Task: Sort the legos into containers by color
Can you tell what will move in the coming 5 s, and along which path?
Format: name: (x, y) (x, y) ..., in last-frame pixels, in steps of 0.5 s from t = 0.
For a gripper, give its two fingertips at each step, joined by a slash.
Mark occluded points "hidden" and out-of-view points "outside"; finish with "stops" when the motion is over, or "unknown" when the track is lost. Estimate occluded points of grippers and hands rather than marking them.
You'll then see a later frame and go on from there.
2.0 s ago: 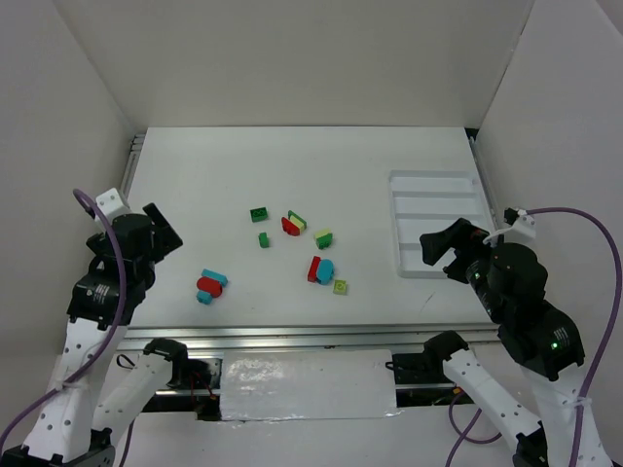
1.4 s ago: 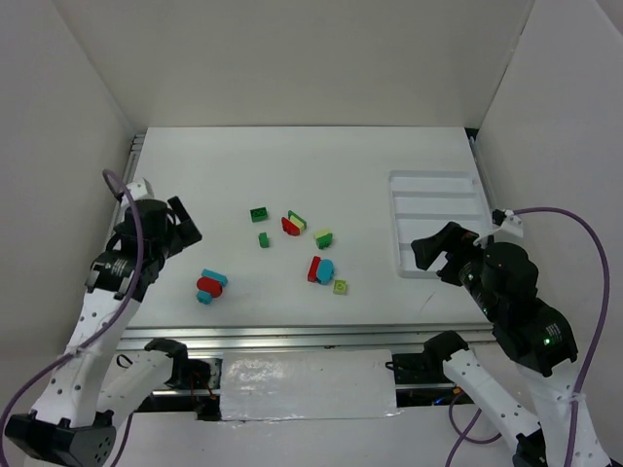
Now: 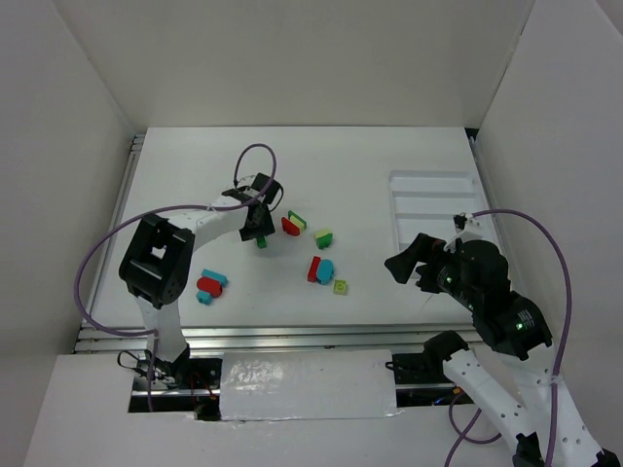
small green brick: (261, 240) (263, 239) (317, 232) (329, 245) (338, 253) (343, 257) (342, 254) (371, 223) (403, 190) (421, 180) (422, 186)
robot's left gripper: (251, 237)/(265, 233) (260, 235)/(263, 234) (311, 225)/(316, 224) (331, 239)/(333, 240) (340, 242)/(341, 243) (346, 247)/(347, 249) (343, 234)/(352, 240) (257, 207)/(289, 196) (235, 224)/(269, 216) (234, 227)/(268, 220) (225, 217)/(256, 206)
robot's right gripper: (386, 260)/(416, 267) (385, 260)/(414, 267) (354, 265)/(373, 268) (349, 266)/(351, 257) (348, 262)/(348, 254) (345, 258)/(345, 255) (343, 257)/(343, 255) (379, 192)/(384, 197) (415, 163)/(420, 169) (418, 174)/(425, 183) (411, 164)/(430, 186)

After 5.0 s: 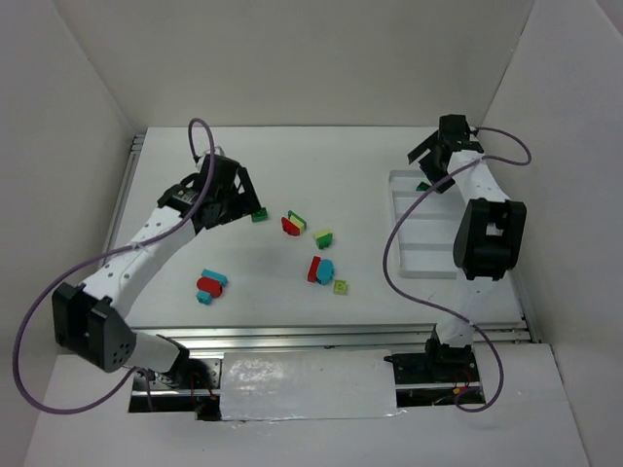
green rectangular brick: (259, 214) (259, 214) (257, 215) (255, 216) (282, 222) (313, 226) hidden (350, 222) (398, 183) hidden hidden
robot's left gripper: (225, 217)/(256, 206) (240, 217)/(268, 209) (239, 223)/(264, 216) (245, 218)/(262, 214) (261, 229)/(277, 221) (324, 238)/(339, 227) (333, 242)/(348, 230) (294, 207)/(321, 188) (246, 226)/(277, 215) (241, 237)/(273, 230) (248, 243)/(280, 238)
robot's right gripper: (411, 163)/(430, 186) (353, 206)/(381, 218) (353, 224)/(381, 234) (350, 230)/(378, 239) (331, 246)/(354, 251) (318, 241)/(341, 243) (332, 236)/(338, 237) (352, 222)/(358, 225) (405, 168)/(410, 174) (402, 174)/(417, 190) (361, 178)/(390, 193)

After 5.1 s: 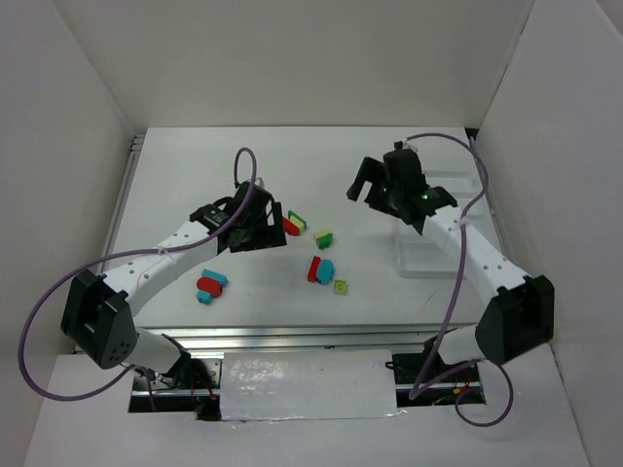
green curved brick: (324, 240) (324, 240) (324, 240) (324, 240) (325, 241) (328, 242) hidden hidden hidden (302, 251) (299, 243)
pale lime brick: (322, 234) (322, 234) (322, 234) (322, 234) hidden hidden hidden hidden hidden (293, 250) (289, 238)
robot's left gripper: (251, 245)/(283, 241) (232, 243)/(266, 236) (222, 251)/(256, 254) (227, 259)/(258, 264) (229, 259)/(261, 264) (231, 249)/(262, 246) (274, 243)/(296, 237) (287, 254)/(302, 250) (292, 254)/(300, 253) (295, 243)/(302, 242) (290, 228)/(295, 232)
robot's right gripper: (350, 193)/(380, 205) (340, 248)/(371, 251) (312, 240)/(342, 235) (312, 237)/(338, 229) (316, 237)/(331, 232) (316, 230)/(333, 224) (285, 253)/(300, 239) (284, 258)/(297, 242) (280, 261)/(295, 243) (297, 255)/(317, 232) (321, 255)/(326, 238)

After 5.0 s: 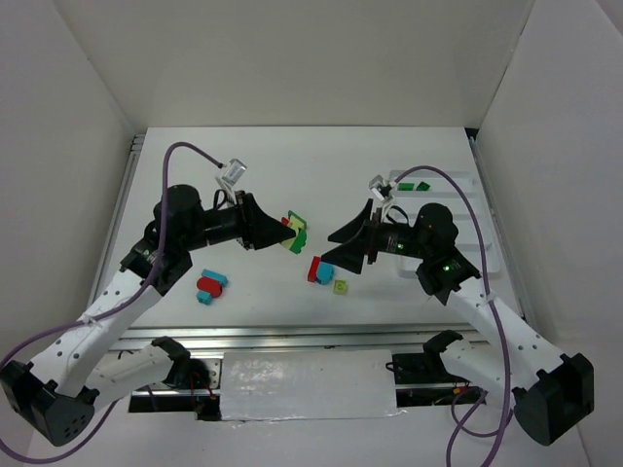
green curved brick: (299, 242) (302, 246) (302, 245) (339, 215) (406, 183) (439, 185) (439, 183) (433, 183) stops
pale lime brick: (289, 237) (292, 241) (292, 240) (276, 228) (251, 228) (244, 247) (247, 251) (259, 247) (271, 233) (273, 232) (288, 229)
robot's left gripper: (289, 228)/(295, 231) (295, 230)/(298, 236) (295, 229)/(298, 234) (277, 213)/(282, 216) (241, 220)/(252, 222) (238, 243)/(249, 246) (240, 244)/(251, 248) (261, 240)/(269, 244) (273, 223)/(277, 226) stops
robot's right gripper: (322, 255)/(328, 238) (313, 255)/(310, 240) (297, 247)/(296, 241) (315, 253)/(315, 247) (424, 175)/(430, 185) (449, 175)/(453, 185) (437, 169)/(448, 192) (353, 167)/(371, 179) (289, 261)/(287, 251) (271, 242)/(272, 234) (266, 238)/(267, 234)

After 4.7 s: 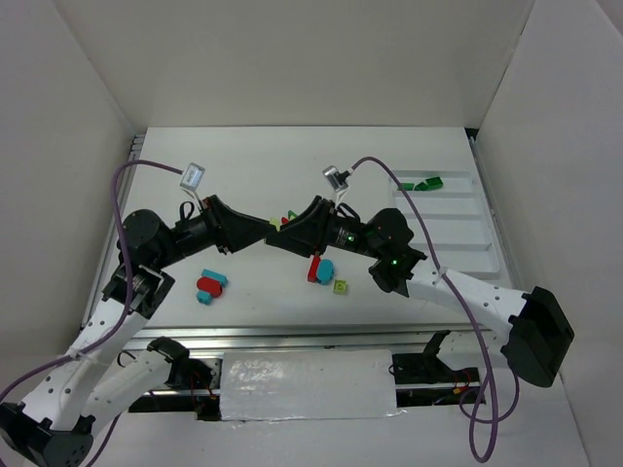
pale lime brick: (273, 232) (301, 226) (380, 223) (416, 213) (419, 205) stops
small lime square brick: (340, 287) (340, 287) (340, 287) (340, 287) (340, 287) (340, 287) (340, 287) hidden hidden hidden (415, 197)
robot's left gripper: (273, 225)/(275, 227) (257, 213)/(271, 215) (231, 226)/(259, 219) (231, 251)/(260, 247) (238, 256)/(267, 253) (241, 259)/(270, 257) (227, 248)/(258, 244) (202, 248)/(237, 247) stops
robot's right gripper: (266, 238)/(267, 234) (281, 237)/(283, 234) (396, 208)/(403, 218) (418, 209)/(424, 219) (421, 200)/(427, 209) (414, 191)/(429, 211) (321, 234)/(354, 240) (328, 283)/(354, 283) (330, 287)/(344, 287) (337, 282)/(349, 282) (393, 201)/(403, 207)

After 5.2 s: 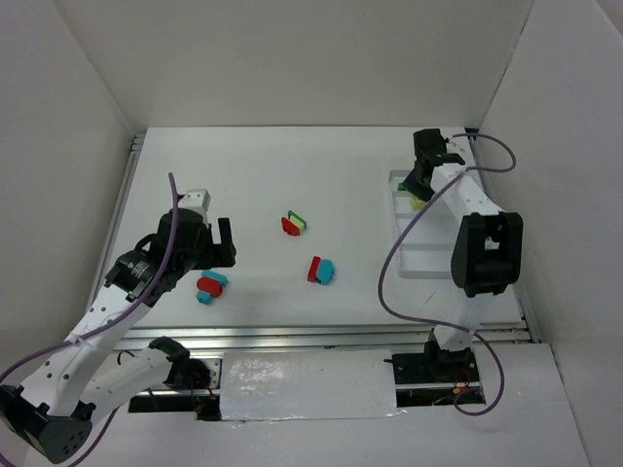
small lime square brick: (415, 197) (443, 204) hidden hidden (444, 206) stops
long red brick: (313, 269) (313, 269) (313, 269) (313, 269) (313, 269) (310, 270) (290, 275) (283, 271) (283, 270) (281, 270) (280, 290)
teal oval brick: (325, 271) (325, 271) (325, 271) (325, 271) (325, 271) (325, 271) hidden hidden hidden (293, 262) (294, 286)
robot's left gripper: (199, 249)/(234, 249) (203, 250)/(237, 250) (204, 251)/(238, 251) (199, 250)/(234, 249) (200, 250)/(234, 249) (201, 250)/(235, 250) (237, 254)/(266, 249) (278, 270)/(295, 264) (287, 269)/(294, 267) (284, 258)/(290, 262) (288, 283)/(287, 294)
robot's right gripper: (411, 191)/(420, 198) (441, 202)/(449, 210) (430, 195)/(450, 213) (314, 224)/(348, 231) (308, 266)/(340, 271) (311, 272)/(334, 274) (287, 287)/(308, 276) (276, 284)/(296, 269) (278, 279)/(299, 264) (305, 292)/(319, 268) (306, 289)/(311, 271)

